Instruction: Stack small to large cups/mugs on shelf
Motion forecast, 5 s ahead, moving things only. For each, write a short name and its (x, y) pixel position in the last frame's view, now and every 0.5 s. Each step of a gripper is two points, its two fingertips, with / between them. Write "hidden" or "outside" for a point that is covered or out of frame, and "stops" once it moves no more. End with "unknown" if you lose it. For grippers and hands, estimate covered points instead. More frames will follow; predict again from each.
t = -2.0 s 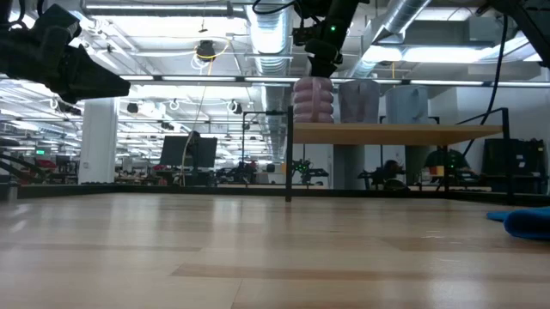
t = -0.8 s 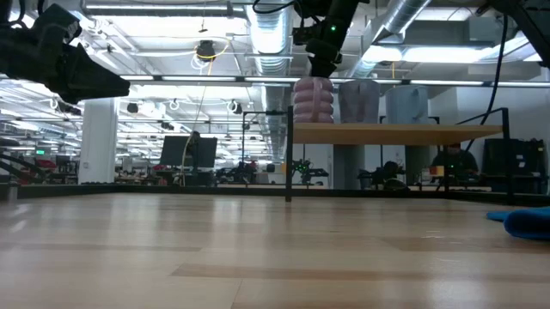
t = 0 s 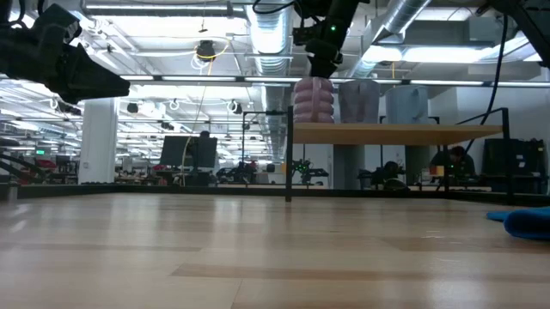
robot's left gripper: (129, 92)/(129, 86) (129, 92)/(129, 86) (129, 92)/(129, 86) (129, 92)/(129, 86) (129, 92)/(129, 86) (129, 92)/(129, 86) (129, 92)/(129, 86) (129, 91)/(129, 85) (132, 79)/(128, 70) (132, 93)/(132, 89) (140, 68)/(139, 66)
robot's right gripper: (311, 91)/(314, 91) (309, 91)/(313, 90) (309, 90)/(312, 88) (308, 77)/(313, 75) (313, 13)/(320, 16) outside outside (406, 29)/(400, 42) (400, 44)/(396, 58) (399, 61)/(399, 61) (408, 73)/(408, 73)

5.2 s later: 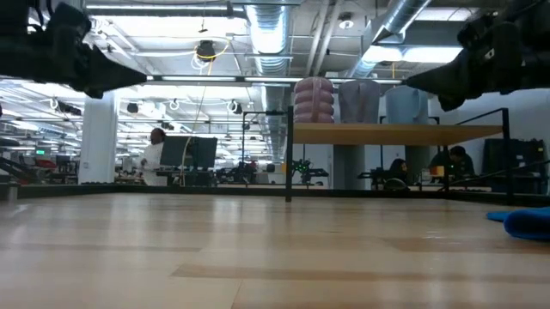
robot's left gripper: (145, 76)/(145, 75) (151, 91)/(151, 90) (152, 95)/(152, 95) (152, 95)/(152, 95) (152, 95)/(152, 95) (152, 96)/(152, 96) (152, 96)/(152, 96) (153, 116)/(153, 116) (154, 120)/(154, 120) (153, 103)/(153, 103) (152, 96)/(152, 96)
robot's right gripper: (409, 80)/(409, 80) (409, 95)/(409, 95) (409, 103)/(409, 103) (411, 106)/(411, 106) (419, 102)/(419, 102) (421, 98)/(421, 99) stops

